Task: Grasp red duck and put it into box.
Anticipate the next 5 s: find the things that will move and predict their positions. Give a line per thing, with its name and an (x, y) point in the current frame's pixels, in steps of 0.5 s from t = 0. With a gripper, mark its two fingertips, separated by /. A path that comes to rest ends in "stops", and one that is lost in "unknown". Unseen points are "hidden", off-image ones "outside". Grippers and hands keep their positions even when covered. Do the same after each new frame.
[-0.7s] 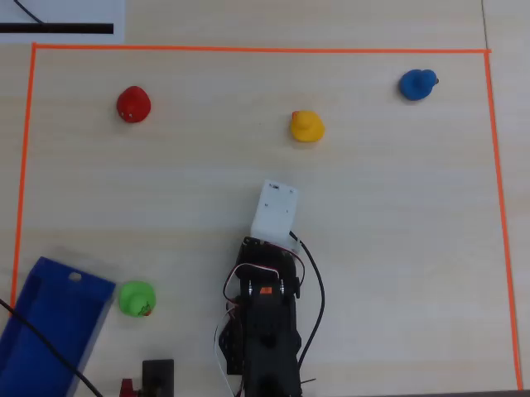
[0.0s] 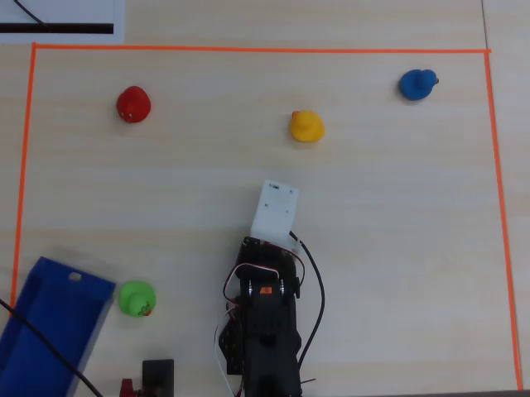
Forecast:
gripper: (263, 246)/(263, 246) (263, 246)/(263, 246) (263, 246)/(263, 246) (263, 246)/(263, 246) (269, 230)/(245, 222) (229, 150)/(180, 127) (187, 131)/(136, 112) (156, 119)/(105, 102) (152, 112)/(104, 97) (146, 107)/(139, 104) (163, 136)/(158, 133)

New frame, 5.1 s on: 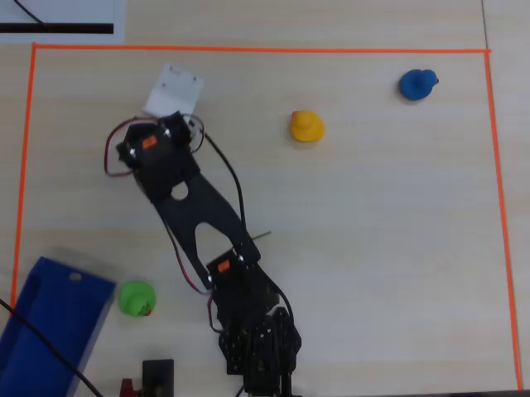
red duck: hidden hidden hidden hidden hidden hidden (25, 365) (25, 367) (23, 370) (22, 372) (20, 375)
gripper: (159, 165)/(154, 163) (132, 274)/(126, 274) (113, 307)/(106, 309) (61, 299)/(55, 301) (63, 302)/(57, 304) (73, 308)/(62, 311) (72, 254)/(69, 255) (196, 140)/(196, 140) (262, 217)/(262, 217) (266, 246)/(266, 246) (269, 245)/(268, 245)

